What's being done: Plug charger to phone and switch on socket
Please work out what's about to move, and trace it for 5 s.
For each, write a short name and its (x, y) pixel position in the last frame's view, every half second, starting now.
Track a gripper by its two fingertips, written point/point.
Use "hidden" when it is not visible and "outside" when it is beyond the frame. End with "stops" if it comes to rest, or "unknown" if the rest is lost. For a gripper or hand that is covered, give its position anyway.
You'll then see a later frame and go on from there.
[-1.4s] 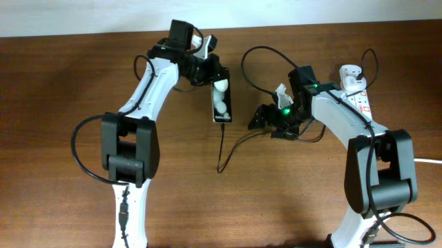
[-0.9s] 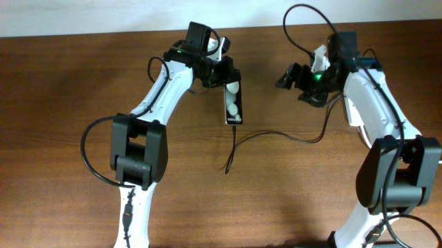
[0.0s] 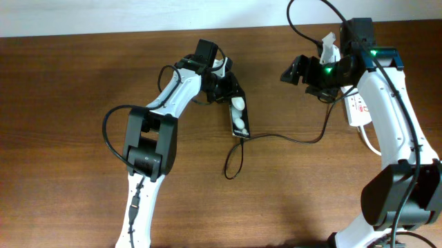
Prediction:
robot's left gripper: (238, 97)/(245, 94) (232, 101)/(254, 90) (200, 106)/(224, 94) (155, 70)/(193, 67) stops
robot's right gripper: (282, 77)/(306, 89) (283, 79)/(306, 90) (283, 80)/(307, 92) (282, 80)/(308, 93) (377, 72)/(402, 91) (359, 71)/(382, 84) (341, 78)/(364, 90) (340, 81)/(362, 92) stops

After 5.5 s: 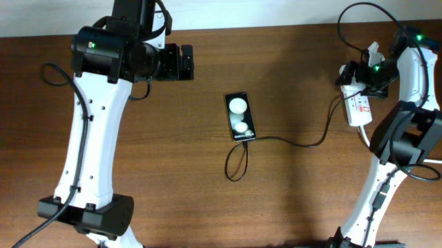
robot's left gripper: (154, 70)/(193, 67) (154, 70)/(193, 67) (155, 70)/(192, 67) (148, 67)/(186, 65) (125, 125)/(163, 122) (109, 156)/(144, 148) (110, 158)/(148, 157) stops
robot's right gripper: (335, 83)/(359, 93) (371, 55)/(406, 66) (376, 53)/(414, 63) (376, 53)/(414, 63) (376, 53)/(414, 63) (376, 53)/(414, 63) (376, 53)/(414, 63) (376, 53)/(414, 63) (361, 49)/(399, 54) (308, 104)/(343, 93) (300, 141)/(335, 128)

